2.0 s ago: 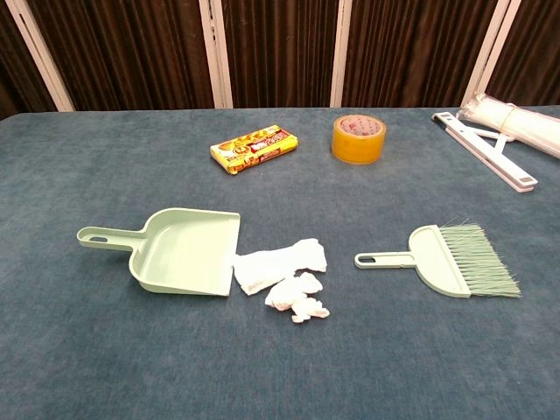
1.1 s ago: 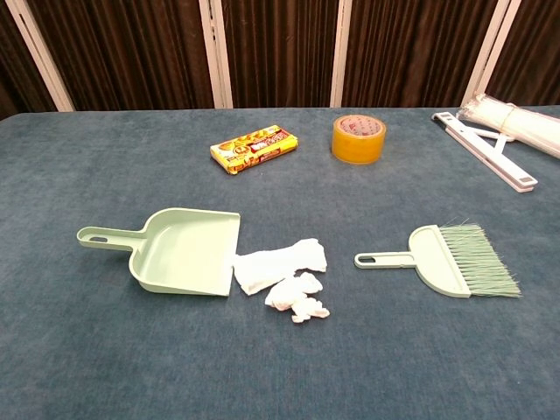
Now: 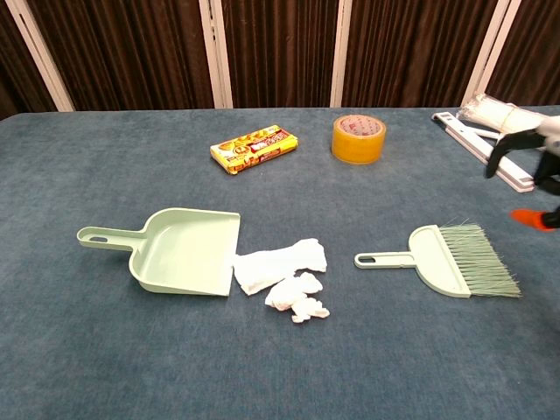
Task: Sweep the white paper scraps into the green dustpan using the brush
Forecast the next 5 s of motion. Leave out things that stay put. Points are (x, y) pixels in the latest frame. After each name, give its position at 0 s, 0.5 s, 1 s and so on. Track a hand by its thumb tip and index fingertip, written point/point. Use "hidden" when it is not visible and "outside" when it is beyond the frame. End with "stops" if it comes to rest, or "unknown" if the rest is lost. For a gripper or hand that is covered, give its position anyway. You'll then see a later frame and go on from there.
green hand brush: (448, 261) (448, 261) (448, 261) (448, 261) (448, 261) (448, 261) (449, 263) (450, 264) (444, 254) (444, 239) (445, 236)
right robot hand: (513, 214)/(489, 175) (440, 243)/(419, 207) (417, 272)/(406, 247) (413, 268)/(402, 247) (406, 263)/(395, 247) (398, 271)/(379, 236) (400, 275)/(389, 249) (401, 276)/(394, 255) (401, 258)/(396, 236) (411, 230)/(408, 207) (413, 227)/(409, 204)

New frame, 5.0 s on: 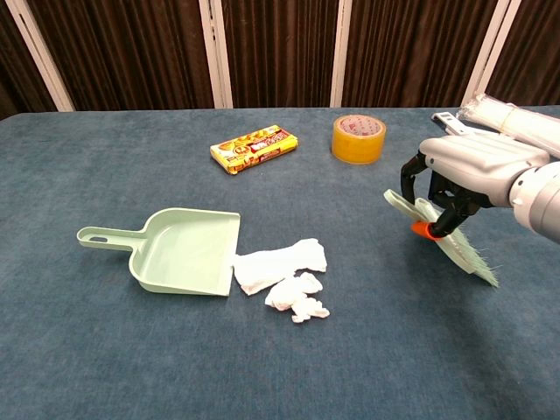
green hand brush: (445, 236) (447, 235) (448, 234) (455, 234) (470, 236) (473, 236) (468, 238) (461, 241) (448, 249) (416, 257) (379, 264)
green dustpan: (176, 250) (176, 250) (176, 250) (176, 250) (178, 250) (186, 247) (187, 246) (188, 249) (199, 256) (206, 261) (210, 264)
left robot hand: outside (2, 203)/(45, 136) (54, 225)/(82, 186) (89, 242)/(108, 216) (102, 250)/(119, 226) (122, 237)/(134, 218) (122, 234)/(134, 214) (122, 236)/(135, 216) (134, 242)/(147, 222) (142, 248)/(154, 227) (145, 251)/(157, 231)
right robot hand: (413, 227)/(409, 204) (417, 224)/(413, 201) (419, 223)/(416, 199) (422, 221)/(422, 201) (425, 218)/(434, 207) (424, 220)/(434, 208) (417, 218)/(425, 207) (406, 220)/(417, 209) (393, 222)/(405, 212) (369, 215)/(384, 208) (334, 214)/(349, 208)

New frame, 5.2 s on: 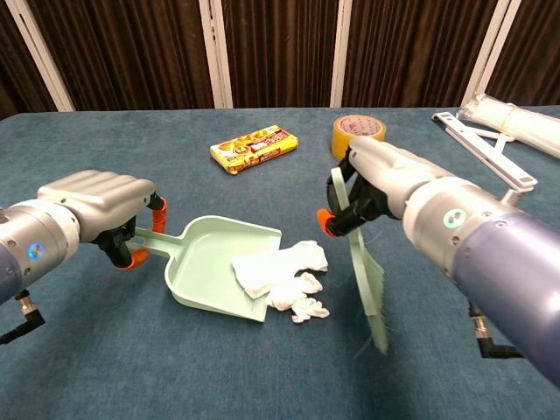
green hand brush: (364, 267) (320, 274) (255, 243) (320, 179) (367, 199) (332, 225) (313, 214) (306, 187) (296, 144) (313, 118) (360, 124)
green dustpan: (211, 265) (215, 266) (233, 270) (238, 271) (247, 274) (250, 272) (257, 273) (261, 272) (262, 272) (261, 270) (258, 268)
long white paper scrap: (279, 266) (277, 268) (255, 262) (265, 255) (275, 256) (269, 255) (267, 251) (264, 246) (273, 250) (281, 253) (278, 252)
medium crumpled white paper scrap: (292, 290) (290, 292) (222, 277) (243, 277) (253, 280) (256, 279) (261, 279) (264, 279) (265, 278) (263, 277) (260, 276)
small crumpled white paper scrap: (309, 310) (304, 311) (227, 298) (242, 298) (251, 301) (255, 300) (261, 300) (264, 300) (266, 299) (264, 298) (261, 296)
left robot hand: (146, 253)/(158, 232) (152, 255)/(164, 234) (169, 261)/(180, 240) (173, 259)/(185, 239) (182, 262)/(193, 241) (186, 262)/(196, 241) (192, 262)/(202, 241) (196, 260)/(206, 240) (197, 259)/(207, 239) (196, 265)/(205, 238) (184, 265)/(200, 210)
right robot hand: (319, 213)/(335, 208) (274, 218)/(291, 212) (232, 185)/(248, 178) (297, 129)/(313, 123) (344, 154)/(359, 147) (309, 178)/(324, 173) (291, 165)/(307, 160) (286, 135)/(302, 129) (276, 87)/(295, 80) (292, 60)/(312, 53) (339, 71)/(357, 65)

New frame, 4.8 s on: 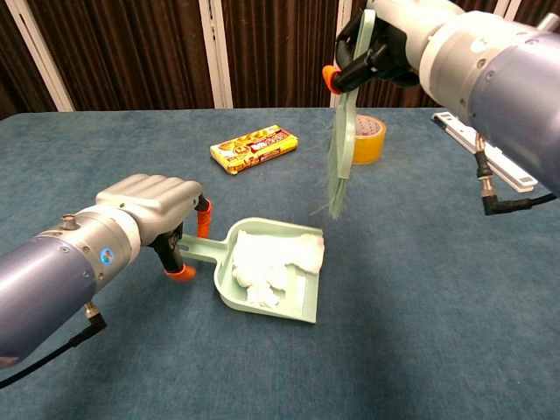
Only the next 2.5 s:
green hand brush: (346, 124) (381, 123) (463, 121) (544, 131) (548, 176) (479, 276)
left robot hand: (193, 273)/(202, 237) (170, 253)/(198, 170) (104, 188)/(130, 103) (35, 166)/(61, 74) (20, 164)/(39, 51) (6, 162)/(24, 42)
right robot hand: (326, 70)/(344, 64) (360, 72)/(377, 66) (441, 76)/(458, 69) (514, 91)/(528, 82) (507, 144)/(522, 133) (480, 152)/(472, 61)

